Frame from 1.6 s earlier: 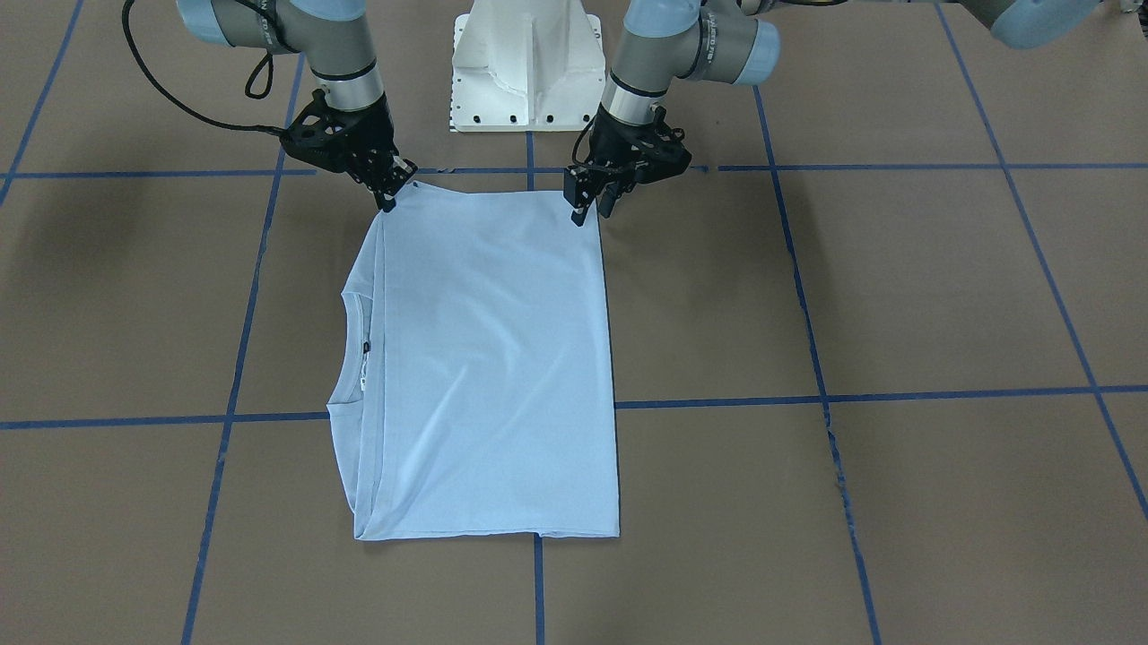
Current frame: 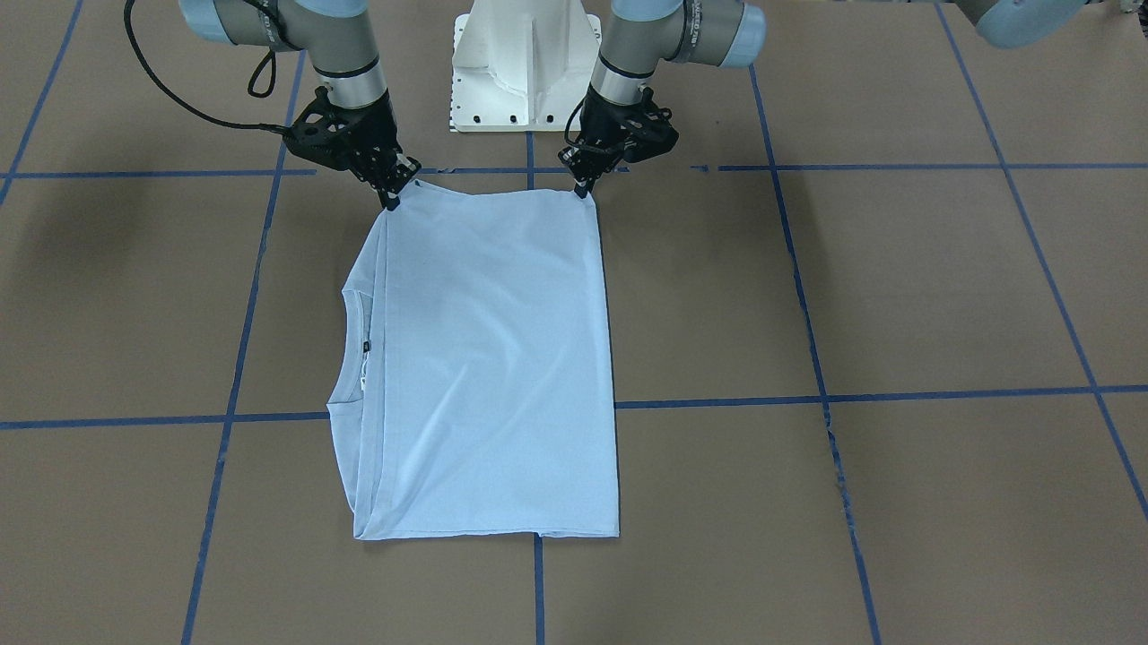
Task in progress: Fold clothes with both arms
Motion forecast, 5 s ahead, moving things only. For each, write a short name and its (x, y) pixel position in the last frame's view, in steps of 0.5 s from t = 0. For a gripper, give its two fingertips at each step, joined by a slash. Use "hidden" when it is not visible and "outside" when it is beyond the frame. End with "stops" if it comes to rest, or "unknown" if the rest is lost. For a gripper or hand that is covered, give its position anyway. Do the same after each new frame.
light blue T-shirt: (481, 367) (482, 333) (482, 299) (485, 308) (489, 331) (493, 345) (497, 349) (500, 351) stops
robot's left gripper: (580, 192)/(579, 192) (574, 118)/(573, 118) (570, 123)/(569, 123) (601, 241)/(599, 242) (610, 311)/(609, 312) (636, 406)/(634, 406) (658, 426)/(633, 433) (675, 375)/(649, 377) (709, 351)/(682, 352) (735, 348)/(708, 348) (840, 333)/(811, 331)
robot's right gripper: (394, 207)/(392, 206) (379, 161)/(378, 161) (378, 157)/(376, 156) (381, 257)/(379, 256) (383, 313)/(381, 312) (399, 416)/(390, 412) (383, 464)/(328, 441) (453, 397)/(409, 380) (476, 360)/(476, 360) (466, 405)/(466, 405) (374, 495)/(374, 495)

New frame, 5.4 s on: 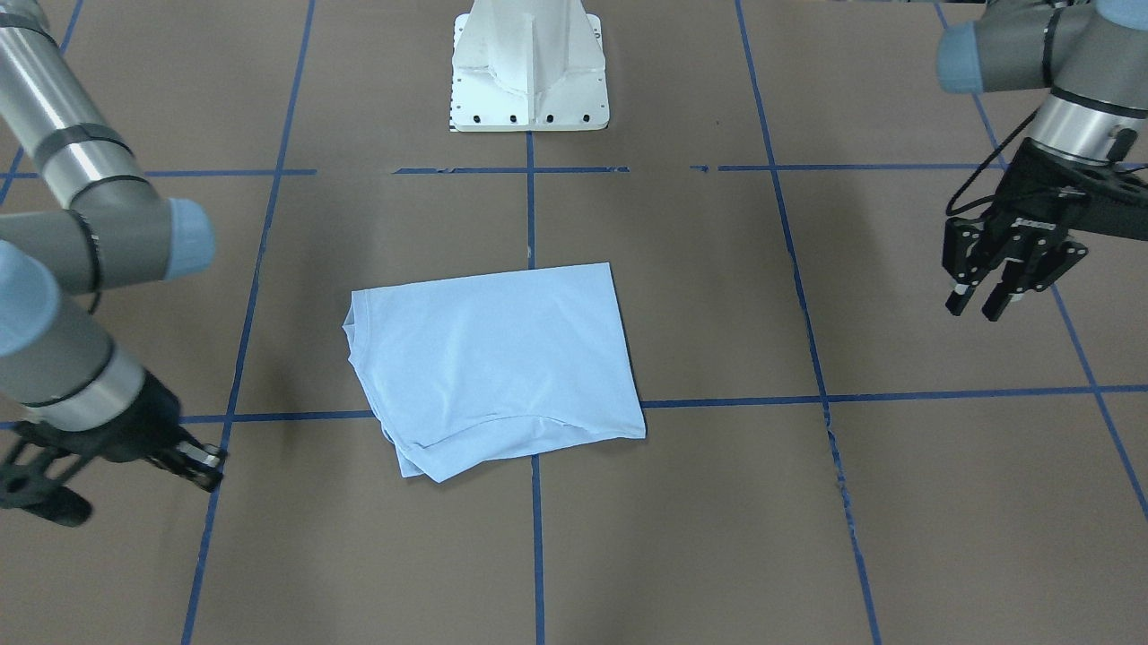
robot's left gripper: (983, 319)/(949, 314) (1135, 299)/(1099, 292) outside outside outside outside stops
robot's right gripper: (224, 485)/(224, 485) outside outside outside outside outside outside outside stops

